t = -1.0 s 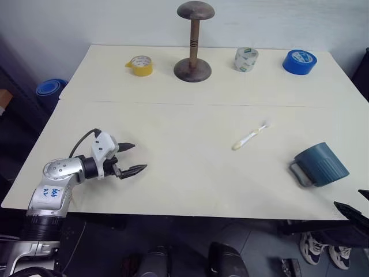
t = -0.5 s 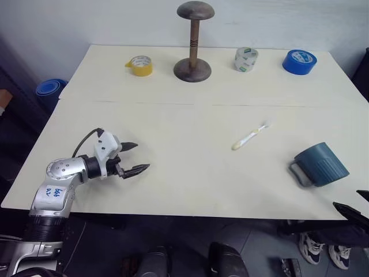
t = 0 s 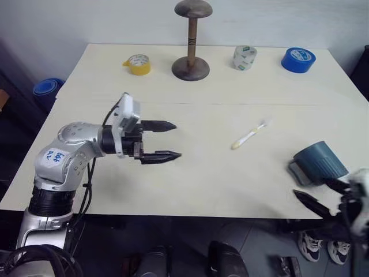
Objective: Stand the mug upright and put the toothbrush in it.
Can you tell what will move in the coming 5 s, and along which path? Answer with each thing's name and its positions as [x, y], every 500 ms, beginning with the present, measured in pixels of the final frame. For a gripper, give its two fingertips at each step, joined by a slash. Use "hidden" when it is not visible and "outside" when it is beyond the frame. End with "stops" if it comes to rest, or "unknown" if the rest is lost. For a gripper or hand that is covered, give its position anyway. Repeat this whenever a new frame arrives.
teal mug: [320, 164] [320, 164] [321, 164] [296, 156] [233, 136] [169, 117] [167, 129] [179, 127] [177, 127] [172, 127] [179, 125]
white and yellow toothbrush: [251, 136] [251, 136] [251, 136] [249, 135] [245, 133] [240, 132] [239, 130] [239, 130] [236, 130] [231, 129] [239, 128]
left gripper: [177, 127]/[182, 155] [201, 146]/[197, 180] [200, 145]/[197, 179] [188, 141]/[188, 173] [159, 131]/[166, 160] [129, 122]/[144, 148] [104, 132]/[122, 156] [114, 127]/[130, 150] [123, 130]/[138, 154] [129, 127]/[144, 150] [131, 125]/[146, 148]
right gripper: [292, 190]/[321, 179] [272, 177]/[294, 166] [282, 174]/[298, 164] [264, 164]/[276, 157] [208, 145]/[217, 139] [152, 125]/[159, 122] [150, 144]/[159, 139] [162, 155]/[176, 141] [213, 135]/[235, 129] [225, 110]/[244, 104] [220, 116]/[239, 114]

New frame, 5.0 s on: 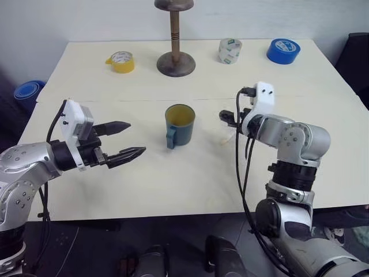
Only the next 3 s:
teal mug: [179, 125] [175, 126] [172, 126] [175, 127] [171, 126] [169, 127] [168, 128]
white and yellow toothbrush: [239, 128] [234, 128] [232, 128] [236, 125] [216, 55] [176, 81] [163, 106]
left gripper: [131, 125]/[146, 148] [137, 125]/[151, 149] [137, 125]/[151, 149] [137, 123]/[151, 148] [137, 111]/[151, 136] [124, 105]/[141, 129] [119, 102]/[137, 126]
right gripper: [220, 116]/[239, 114] [226, 122]/[243, 119] [227, 125]/[239, 123] [232, 123]/[238, 122] [211, 47]/[218, 48] [170, 72]/[178, 70] [150, 88]/[163, 82]

